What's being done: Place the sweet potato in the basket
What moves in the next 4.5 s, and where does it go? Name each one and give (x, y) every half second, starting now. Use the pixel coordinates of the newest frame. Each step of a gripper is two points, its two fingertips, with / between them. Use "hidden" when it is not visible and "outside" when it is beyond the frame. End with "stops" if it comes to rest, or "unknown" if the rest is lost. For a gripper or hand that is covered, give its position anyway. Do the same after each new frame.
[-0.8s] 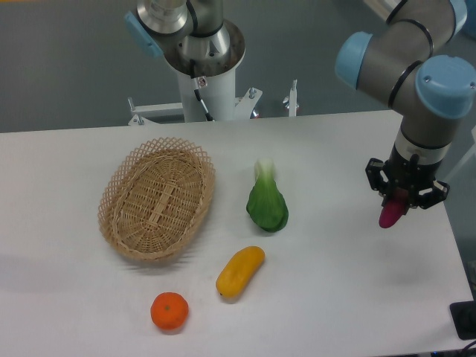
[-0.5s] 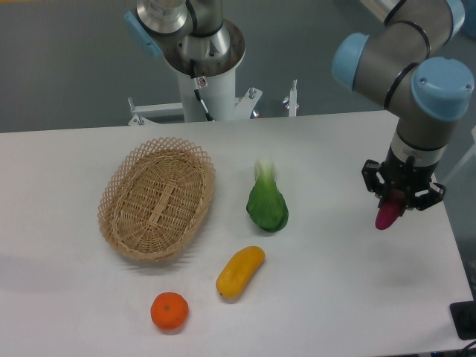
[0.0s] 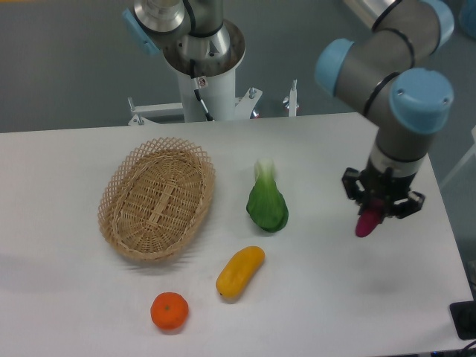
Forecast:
purple sweet potato: (372, 216) (308, 228) (225, 208) (183, 188) (157, 184) (154, 194) stops
gripper: (381, 215)/(373, 212) (314, 231)/(306, 227) (230, 210)/(224, 206) (175, 188)/(170, 183) (162, 188)/(146, 166) (170, 193)/(145, 163) (244, 201)/(210, 176) (342, 202)/(303, 179) (389, 211)/(349, 186) (395, 211)/(355, 188)

